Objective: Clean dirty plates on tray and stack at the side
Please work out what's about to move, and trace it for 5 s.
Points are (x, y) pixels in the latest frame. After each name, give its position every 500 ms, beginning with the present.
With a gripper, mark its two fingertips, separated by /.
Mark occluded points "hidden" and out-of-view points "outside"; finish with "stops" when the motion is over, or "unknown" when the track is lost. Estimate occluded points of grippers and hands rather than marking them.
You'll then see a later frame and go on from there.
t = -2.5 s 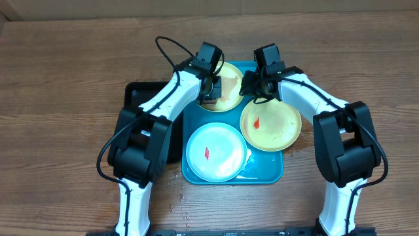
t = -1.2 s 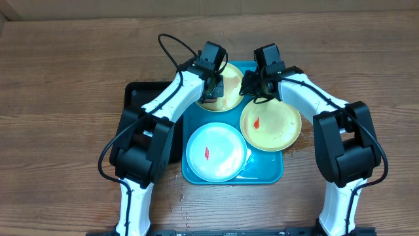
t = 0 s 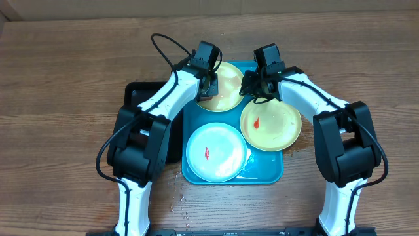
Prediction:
yellow plate: (217, 87) (217, 87) (217, 87) (217, 87) (217, 87) (217, 87) (217, 87) (217, 87) (221, 80) (222, 74) (204, 79)
dark green sponge: (206, 90) (211, 88) (191, 97) (163, 126) (158, 131) stops
robot's left gripper: (204, 88)/(205, 88) (223, 84)/(223, 84) (184, 93)/(184, 93) (159, 128)/(159, 128) (157, 132)/(157, 132) (151, 125)/(151, 125) (149, 133)/(160, 131) (137, 84)/(152, 79) (108, 93)/(146, 81) (95, 92)/(133, 80) (69, 94)/(104, 73)
robot's right gripper: (247, 88)/(247, 88) (247, 88)/(247, 88) (247, 88)/(247, 88) (247, 88)/(247, 88) (247, 88)/(247, 88) (247, 88)/(247, 88) (244, 88)/(250, 89) (243, 85)/(249, 87) (246, 86)/(246, 86) (251, 80)/(251, 80) (232, 79)/(232, 79)

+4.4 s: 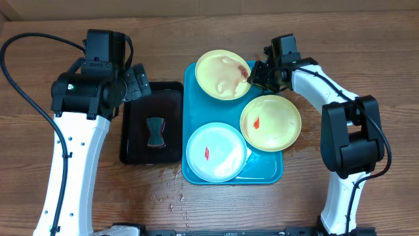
yellow plate: (223, 75) (209, 77) (191, 81) (178, 76) (153, 69) (149, 68) (151, 66) (153, 61) (153, 62) (171, 70) (232, 46)
robot's left gripper: (98, 92)/(136, 81) (75, 92)/(111, 73) (69, 96)/(103, 75) stops
robot's right gripper: (250, 80)/(250, 80) (238, 77)/(238, 77) (222, 79)/(222, 79) (208, 76)/(208, 76) (179, 65)/(179, 65) (167, 65)/(167, 65) (168, 63)/(168, 63) (171, 61)/(171, 61) (177, 61)/(177, 61) (203, 69)/(203, 69) (267, 52)/(267, 52)

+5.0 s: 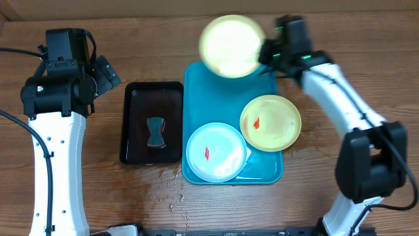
yellow plate: (232, 46) (320, 58) (329, 82) (324, 84) (319, 86) stops
yellow plate: (270, 123) (270, 123) (270, 123) (270, 123) (270, 123) (270, 123) (270, 123) (270, 123) (269, 121) (263, 106) (251, 87)
robot's right gripper: (267, 52)/(267, 52) (347, 76)/(348, 76) (354, 98)/(354, 98) (350, 102)/(350, 103) (339, 98)/(345, 103) (329, 102)/(339, 110) (310, 111)/(320, 118) (297, 125)/(308, 130) (295, 129)/(305, 132) (288, 116)/(288, 116) (277, 87)/(277, 87)

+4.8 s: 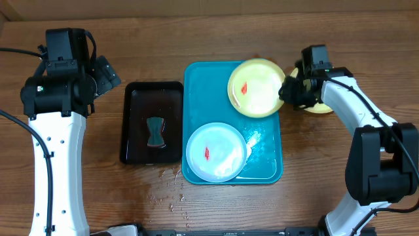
yellow plate: (257, 88) (241, 87) (234, 85) (236, 83) (238, 82) (239, 85) (240, 87) (240, 87) (240, 87) (239, 87) (237, 88)
robot's right gripper: (284, 94)/(284, 94) (265, 82)/(265, 82) (262, 84)/(262, 84) (266, 86)/(266, 86) (266, 90)/(266, 90) (263, 88)/(267, 89) (264, 81)/(272, 82) (265, 81)/(270, 82) (266, 87)/(270, 88) (269, 89)/(272, 90) (264, 86)/(264, 86)

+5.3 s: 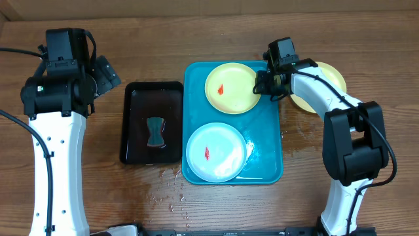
robot's left gripper: (70, 96)/(104, 75) (70, 94)/(104, 73) (103, 105)/(135, 87) (138, 132)/(168, 121) (148, 131)/(162, 127) (147, 129)/(159, 126) (150, 133)/(160, 131) (151, 131)/(160, 130) (152, 134)/(158, 133) (155, 134)/(155, 134) (146, 104)/(146, 104)
robot's right gripper: (259, 87)/(265, 87) (260, 88)/(263, 88) (251, 88)/(268, 90) (245, 87)/(271, 90) (254, 88)/(262, 89) stops

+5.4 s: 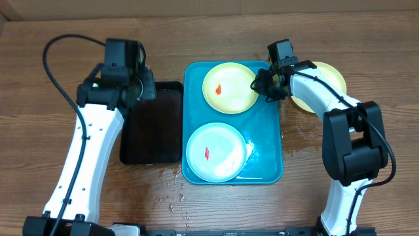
dark green sponge: hidden (146, 87) (165, 83) (192, 83) (214, 85) (214, 88) (219, 87) (223, 81) (221, 85) (228, 90) (222, 90)
robot's left gripper: (139, 82)/(139, 82) (139, 78)/(139, 78) (164, 85)/(165, 85) (204, 67)/(204, 67) (214, 79)/(214, 79) (211, 88)/(211, 88) (224, 90)/(224, 90) (224, 70)/(224, 70) (212, 87)/(212, 87) (233, 89)/(234, 89) (218, 76)/(218, 76)
robot's right gripper: (259, 88)/(263, 89) (258, 92)/(258, 92) (256, 92)/(256, 92) stops

